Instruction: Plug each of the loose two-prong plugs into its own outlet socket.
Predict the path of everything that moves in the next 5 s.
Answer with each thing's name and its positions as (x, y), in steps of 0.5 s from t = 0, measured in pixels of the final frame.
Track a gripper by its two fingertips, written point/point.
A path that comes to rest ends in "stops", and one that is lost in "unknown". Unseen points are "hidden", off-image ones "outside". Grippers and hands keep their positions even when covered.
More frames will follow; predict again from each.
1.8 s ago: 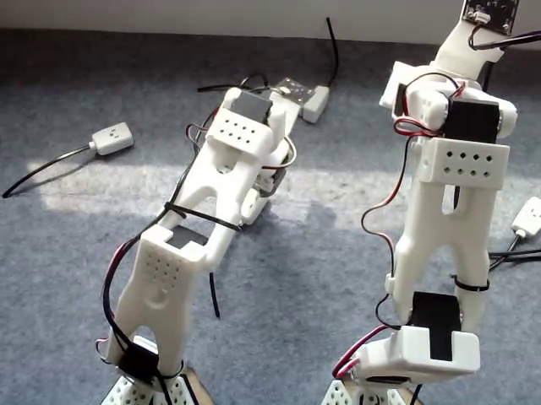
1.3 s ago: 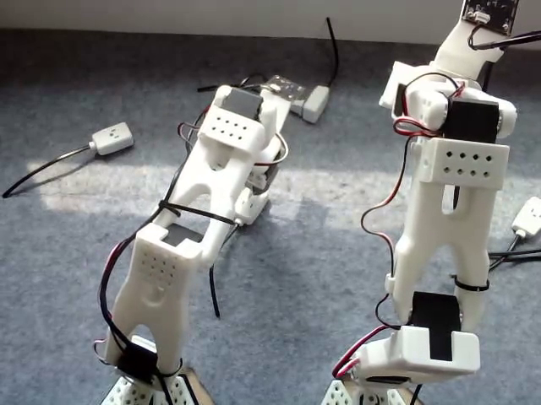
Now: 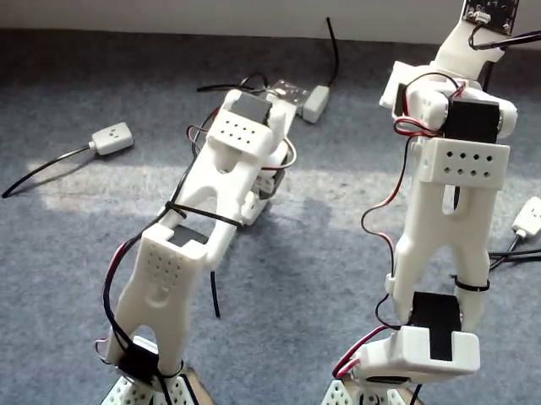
white outlet socket with black cord: (253, 207) (252, 207) (251, 208) (250, 209) (247, 209) (244, 210) (244, 209) (244, 208) (240, 208) (243, 190) (261, 119)
white two-prong plug with black cord: hidden hidden hidden hidden hidden hidden hidden (232, 191) hidden hidden (245, 105)
left gripper: (244, 196)/(255, 202) (243, 196)/(254, 201) (243, 198)/(254, 203) (243, 198)/(254, 203) (238, 196)/(252, 202) (233, 195)/(249, 201) (233, 192)/(259, 202) (233, 192)/(270, 205) (227, 199)/(258, 215) (231, 183)/(256, 195) (245, 110)/(266, 118)

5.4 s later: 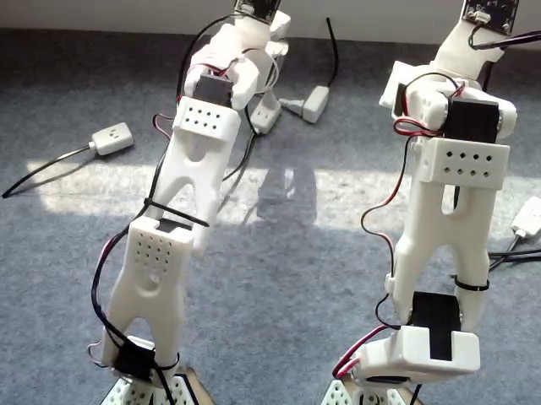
white outlet socket with black cord: (266, 115) (259, 109) (254, 108) (254, 108) (254, 108) (254, 108) (254, 108) (254, 108) (254, 108) hidden hidden
white outlet socket with black cord: (111, 139) (111, 139) (111, 139) (111, 139) (111, 139) (112, 139) (119, 139) (132, 142) (178, 156) (254, 166) (284, 192)
left gripper: (254, 94)/(274, 102) (246, 97)/(270, 103) (224, 85)/(249, 85) (137, 94)/(157, 95) (85, 124)/(99, 133) (84, 146)/(97, 158) (94, 146)/(105, 157) (108, 147)/(117, 159) (155, 161)/(164, 172) (241, 167)/(253, 178) (272, 183)/(284, 192)
right gripper: (427, 118)/(440, 122) (427, 118)/(440, 122) (427, 118)/(440, 122) (427, 118)/(440, 122) (427, 118)/(440, 122) (427, 118)/(440, 122) (427, 118)/(440, 122) (427, 118)/(440, 122) (427, 118)/(440, 122) (436, 119)/(449, 123) (456, 122)/(469, 127)

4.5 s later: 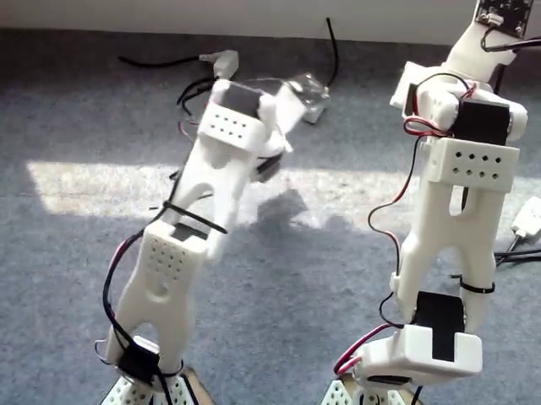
white outlet socket with black cord: (254, 166) (284, 192) (315, 217) (316, 219) (319, 223) (321, 229) stops
left gripper: (241, 167)/(253, 178) (272, 183)/(284, 192) (303, 198)/(315, 207) (298, 204)/(311, 213) (286, 192)/(301, 200) (270, 169)/(286, 175) (264, 173)/(281, 180) (271, 219)/(289, 229) (272, 228)/(289, 236) (270, 224)/(287, 233) (268, 221)/(285, 229)
right gripper: (436, 119)/(449, 123) (456, 122)/(469, 127) (476, 124)/(489, 130) (476, 124)/(489, 130) outside outside outside outside outside outside outside

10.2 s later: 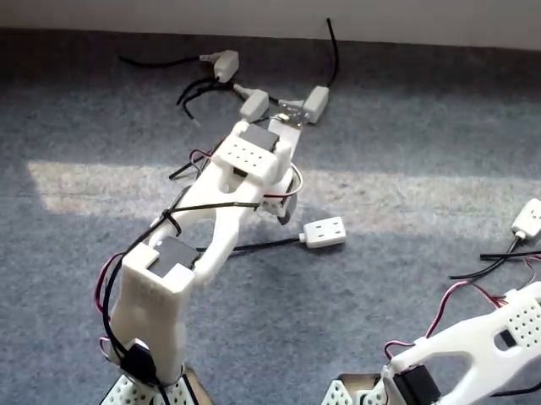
left gripper: (265, 218)/(283, 225) (265, 218)/(283, 225) (265, 218)/(283, 225) (265, 218)/(283, 225) (260, 215)/(278, 222) (250, 209)/(269, 215) (228, 190)/(248, 194) (253, 171)/(274, 176) (327, 181)/(344, 190) (335, 190)/(350, 201) (343, 198)/(356, 212)
right gripper: outside outside outside outside outside (486, 181)/(499, 187) (412, 162)/(432, 168) (476, 169)/(495, 178) outside outside outside

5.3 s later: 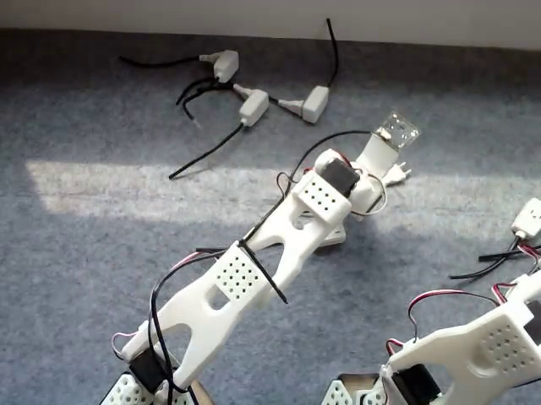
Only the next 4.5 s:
white two-prong plug with black cord: (392, 178) hidden hidden hidden (246, 135) (180, 147) (128, 172) (121, 189) stops
left gripper: (347, 203)/(360, 219) (345, 212)/(356, 225) (342, 220)/(352, 231) (346, 206)/(354, 215) (274, 162)/(284, 169) (164, 152)/(175, 159) (104, 195)/(115, 204) (86, 221)/(105, 235) (91, 203)/(119, 217) (97, 197)/(121, 206)
right gripper: outside outside outside outside outside (500, 270)/(514, 281) (473, 266)/(487, 276) (445, 264)/(460, 273) stops

